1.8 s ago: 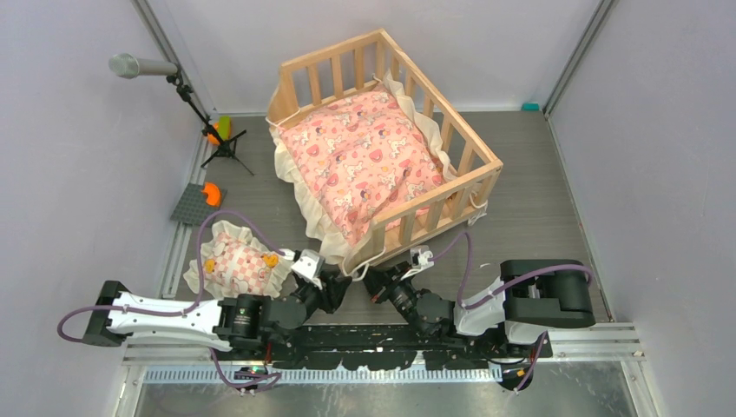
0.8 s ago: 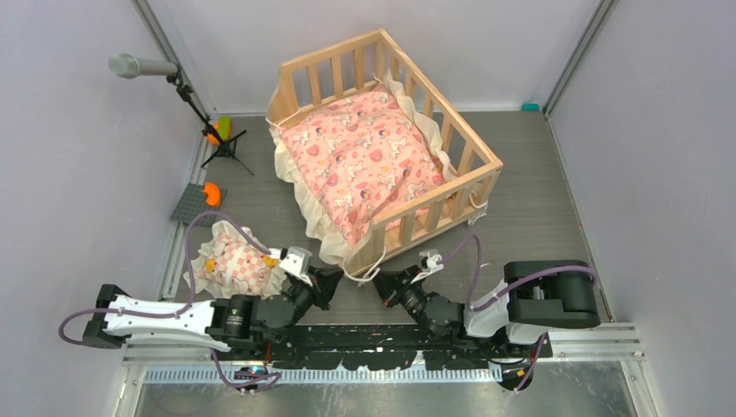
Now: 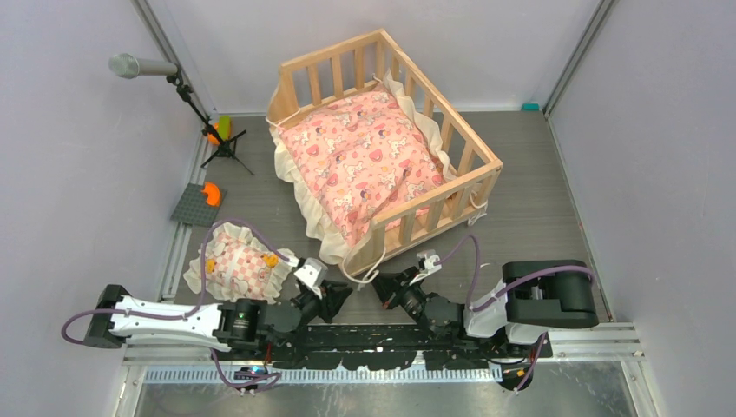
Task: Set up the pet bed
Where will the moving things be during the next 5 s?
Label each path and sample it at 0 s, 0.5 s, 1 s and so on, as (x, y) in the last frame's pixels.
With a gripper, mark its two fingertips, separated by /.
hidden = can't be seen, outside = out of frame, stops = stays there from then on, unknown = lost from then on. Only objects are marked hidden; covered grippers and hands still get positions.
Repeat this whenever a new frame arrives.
robot's left gripper: (348, 284)/(352, 287) (348, 288)/(364, 306) (351, 283)/(363, 294) (366, 283)/(367, 283) (359, 282)/(360, 282) (357, 289)/(358, 290) (358, 293)/(359, 293) (358, 291)/(363, 296) (354, 294)/(363, 302) (377, 273)/(395, 284) (375, 262)/(395, 267)
robot's right gripper: (369, 272)/(369, 272) (367, 272)/(368, 272) (367, 272)/(367, 272) (367, 273)/(368, 273) (376, 272)/(376, 272) (382, 272)/(383, 272) (388, 273)/(388, 273) (381, 292)/(381, 292) stops

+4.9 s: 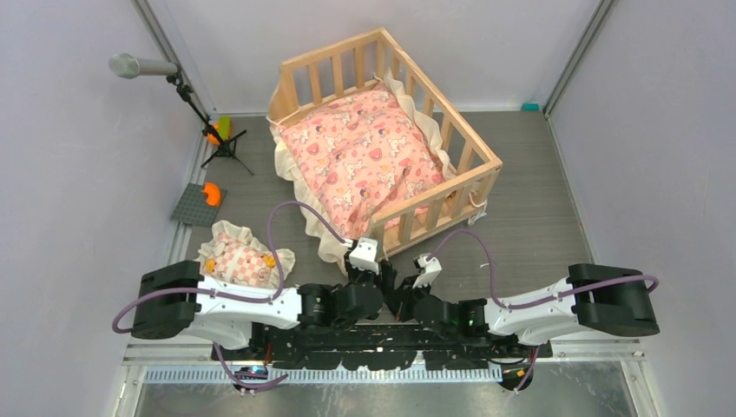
robot's left gripper: (374, 262)/(394, 267) (379, 257)/(399, 259) (383, 258)/(395, 258) (390, 257)/(391, 257) (392, 250)/(393, 250) (383, 257)/(384, 257) (378, 272)/(379, 272) (373, 279)/(374, 279) (368, 277)/(381, 284) (353, 277)/(369, 285) (331, 267)/(348, 272)
robot's right gripper: (383, 295)/(383, 295) (385, 295)/(385, 295) (389, 296)/(389, 296) (390, 296)/(390, 296) (392, 294)/(392, 294) (388, 274)/(388, 274) (383, 271)/(383, 271) (390, 278)/(390, 278) (388, 283)/(388, 283) (387, 286)/(387, 286) (382, 287)/(383, 287)

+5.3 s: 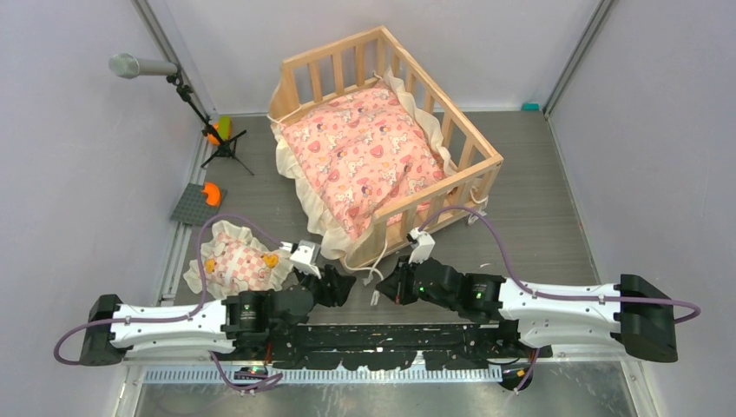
robot's left gripper: (337, 270)/(354, 275) (345, 269)/(360, 270) (352, 268)/(363, 265) (360, 267)/(362, 266) (354, 258)/(354, 258) (356, 261)/(357, 261) (362, 269)/(363, 269) (364, 271)/(365, 271) stops
robot's right gripper: (379, 286)/(379, 286) (378, 286)/(378, 286) (378, 286)/(379, 286) (380, 287)/(380, 287) (381, 286)/(381, 286) (380, 278)/(381, 278) (384, 267)/(384, 267) (389, 259)/(389, 259) (392, 254)/(392, 254) stops

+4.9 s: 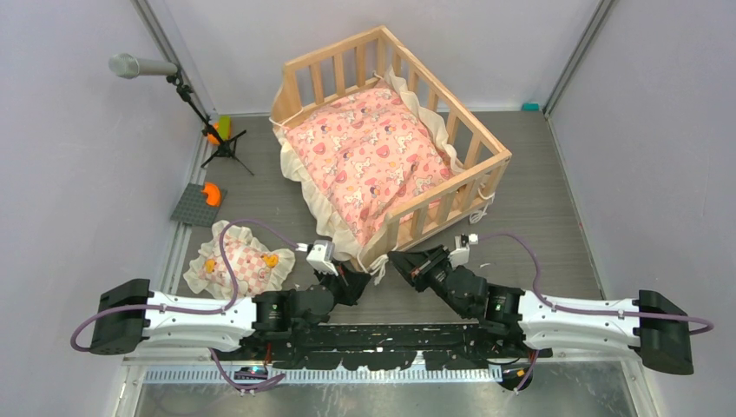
robot's left gripper: (368, 273)/(369, 273) (372, 275)/(372, 275) (375, 274)/(375, 274) (375, 272)/(377, 272) (367, 271)/(381, 274) (355, 274)/(367, 282) (353, 270)/(368, 285) (359, 269)/(371, 279) (366, 270)/(378, 281) stops
robot's right gripper: (390, 254)/(390, 254) (391, 253)/(391, 253) (387, 256)/(387, 257) (379, 267)/(379, 267) (378, 270)/(379, 270) (378, 270)/(378, 270) (375, 269)/(375, 269) (374, 271)/(374, 271) (374, 271)/(374, 271) (374, 270)/(374, 270) (389, 263)/(396, 267)

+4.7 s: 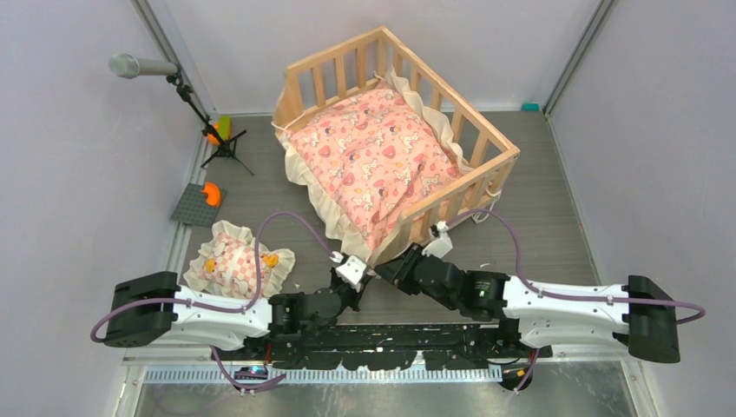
robot's left gripper: (370, 271)/(371, 272) (370, 271)/(371, 272) (370, 271)/(371, 272) (371, 271)/(372, 272) (371, 271)/(372, 272) (372, 272)/(373, 273) (369, 282)/(370, 283) (367, 284)/(367, 284) (342, 274)/(343, 275) (340, 280)/(340, 281) (356, 298)/(366, 308)
robot's right gripper: (377, 268)/(381, 270) (397, 274)/(405, 275) (388, 282)/(398, 276) (380, 277)/(389, 271) (376, 274)/(383, 270) (383, 273)/(383, 273) (400, 265)/(400, 265) (426, 271)/(426, 271) (426, 267)/(426, 267) (425, 267)/(426, 267) (419, 271)/(432, 270)

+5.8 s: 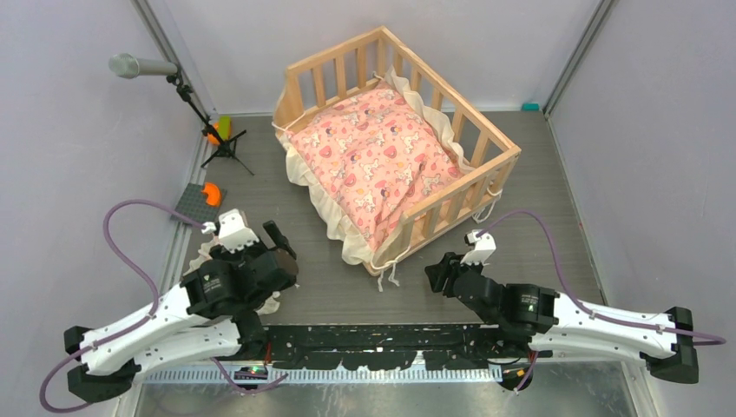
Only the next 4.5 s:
small pink ruffled pillow: (240, 268) (243, 271) (247, 268) (261, 258) (283, 244) (303, 210) (316, 173) (325, 166) (330, 168) (335, 170)
robot's left gripper: (249, 253)/(284, 237) (228, 262)/(255, 237) (255, 259)/(259, 255) (257, 243)/(258, 243) (272, 230)/(272, 229) (288, 196)/(288, 196) (303, 152)/(304, 152) (312, 148)/(312, 148) (318, 147)/(319, 147) (313, 147)/(323, 147)
robot's right gripper: (427, 269)/(443, 268) (427, 271)/(441, 270) (430, 272)/(444, 271) (435, 272)/(449, 271) (438, 268)/(452, 268) (449, 245)/(468, 243) (364, 178)/(393, 178) (341, 138)/(364, 150) (330, 150)/(344, 157) (352, 151)/(352, 151)

